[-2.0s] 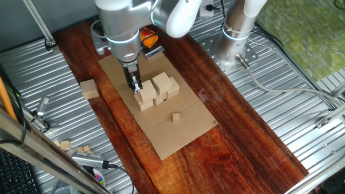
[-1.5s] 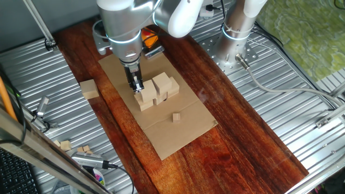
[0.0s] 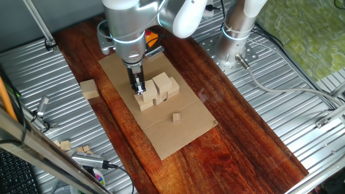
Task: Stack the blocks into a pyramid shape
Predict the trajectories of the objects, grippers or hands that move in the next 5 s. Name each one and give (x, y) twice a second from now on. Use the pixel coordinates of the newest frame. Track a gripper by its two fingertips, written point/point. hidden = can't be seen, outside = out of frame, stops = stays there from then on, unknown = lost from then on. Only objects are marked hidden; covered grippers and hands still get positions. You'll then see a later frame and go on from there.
gripper: (140, 95)/(140, 95) (140, 96)/(140, 96) (142, 96)/(142, 96) (142, 97)/(142, 97) (142, 97)/(142, 97) (143, 97)/(143, 97) (141, 96)/(141, 96) (135, 96)/(135, 96) (140, 97)/(140, 97) (147, 101)/(147, 101) (150, 100)/(150, 100)

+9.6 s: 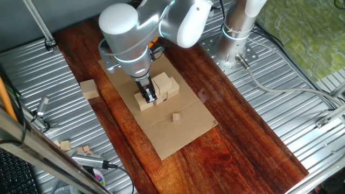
gripper: (151, 100)/(151, 100) (151, 100)/(151, 100) (151, 100)/(151, 100) (155, 107)/(155, 107) (156, 106)/(156, 106) (155, 106)/(155, 106) (156, 106)/(156, 106) (156, 106)/(156, 106) (157, 107)/(157, 107) (162, 112)/(162, 112) (164, 114)/(164, 114)

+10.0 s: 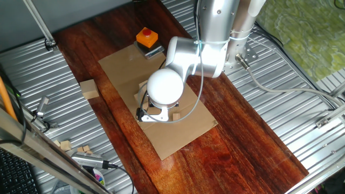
gripper: (164, 105)/(164, 105) (164, 103)/(164, 103) (164, 103)/(164, 103) (164, 102)/(164, 102) (164, 101)/(164, 101) (163, 101)/(163, 101) (163, 103)/(163, 103) (162, 104)/(162, 104) (162, 101)/(162, 101) (161, 93)/(161, 93) (162, 90)/(162, 90)

